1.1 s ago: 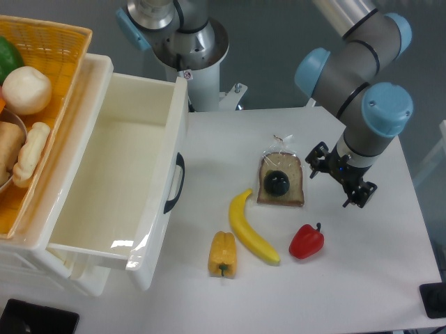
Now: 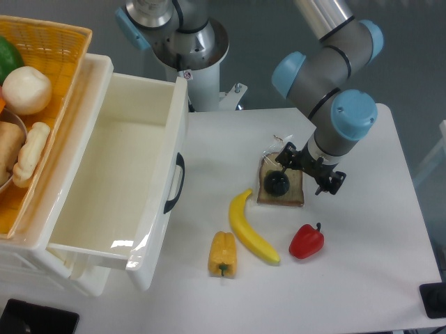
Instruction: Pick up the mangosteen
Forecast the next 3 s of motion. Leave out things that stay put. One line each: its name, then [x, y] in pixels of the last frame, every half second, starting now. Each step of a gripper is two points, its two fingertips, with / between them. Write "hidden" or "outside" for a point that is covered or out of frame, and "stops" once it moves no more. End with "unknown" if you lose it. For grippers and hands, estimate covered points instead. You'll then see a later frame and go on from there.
dark round mangosteen: [277, 183] [277, 183] [277, 183] [276, 184] [278, 185] [288, 185] [321, 195]
gripper: [315, 190]/[284, 171] [301, 191]/[270, 173] [292, 192]/[261, 174] [290, 194]/[260, 177] [281, 192]/[265, 183] [287, 189]/[283, 187] [317, 198]/[317, 198]

